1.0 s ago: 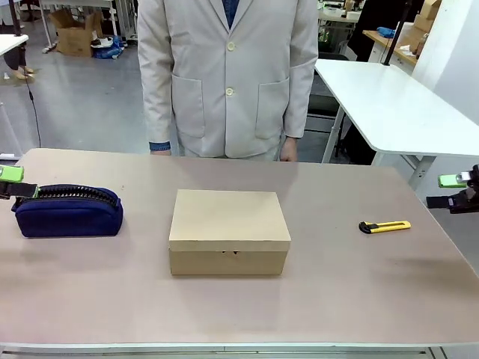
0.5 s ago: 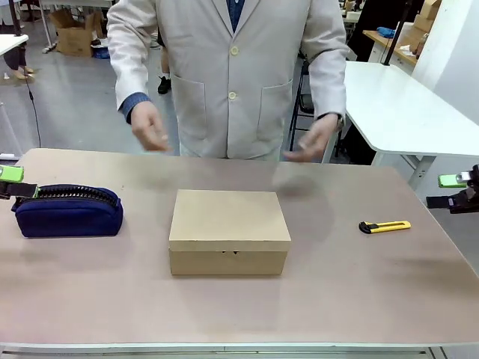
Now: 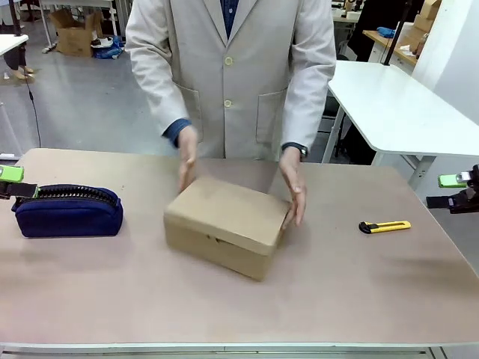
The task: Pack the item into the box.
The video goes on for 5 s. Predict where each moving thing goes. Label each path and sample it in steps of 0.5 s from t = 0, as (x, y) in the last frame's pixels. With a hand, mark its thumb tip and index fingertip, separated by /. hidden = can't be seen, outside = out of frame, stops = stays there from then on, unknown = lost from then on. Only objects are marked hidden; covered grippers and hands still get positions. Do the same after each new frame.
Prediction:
brown cardboard box: (227, 227) (238, 203) (235, 205) (240, 207) (240, 209) (241, 209) stops
hand on the left: (192, 162)/(184, 191) (182, 152)/(201, 152) (175, 191)/(183, 229) (200, 159)/(188, 186) (202, 166)/(197, 181) (209, 165)/(199, 177) (208, 165)/(196, 178) (209, 171)/(200, 179) (210, 173)/(202, 179) outside outside
hand on the right: (296, 191)/(297, 224) (286, 148)/(285, 162) (275, 149)/(263, 168) (284, 160)/(291, 194) (272, 170)/(275, 187) (276, 169)/(276, 186) (277, 168)/(275, 181) (270, 177)/(273, 186) (269, 172)/(275, 186) (269, 170)/(274, 183) (269, 168)/(273, 181)

